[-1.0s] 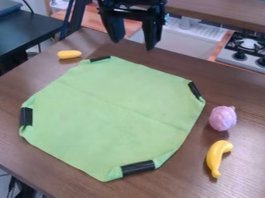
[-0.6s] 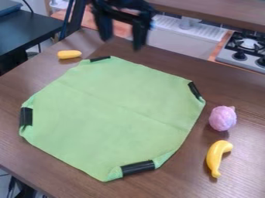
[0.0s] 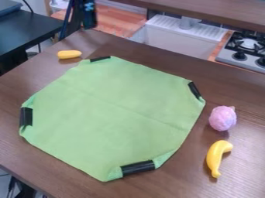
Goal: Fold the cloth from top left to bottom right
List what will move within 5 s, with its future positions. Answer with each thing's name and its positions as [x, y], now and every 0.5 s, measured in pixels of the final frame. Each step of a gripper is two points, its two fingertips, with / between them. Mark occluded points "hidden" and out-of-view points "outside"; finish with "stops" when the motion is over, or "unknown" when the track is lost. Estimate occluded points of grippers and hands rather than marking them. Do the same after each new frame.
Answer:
green cloth with black taped corners: [111, 116] [111, 116] [111, 116] [111, 116] [111, 115] [109, 111] [104, 100] [105, 112] [107, 118] [107, 122] [107, 126]
black robot gripper: [82, 15]/[90, 28] [79, 33]/[85, 50] [84, 43]/[89, 60] [90, 49]/[94, 65] [96, 54]/[100, 69] [97, 60]/[98, 66] [89, 41]/[91, 45] [104, 73]/[105, 78] [111, 100]/[112, 105] [118, 127]/[119, 132] [125, 153]/[126, 160]

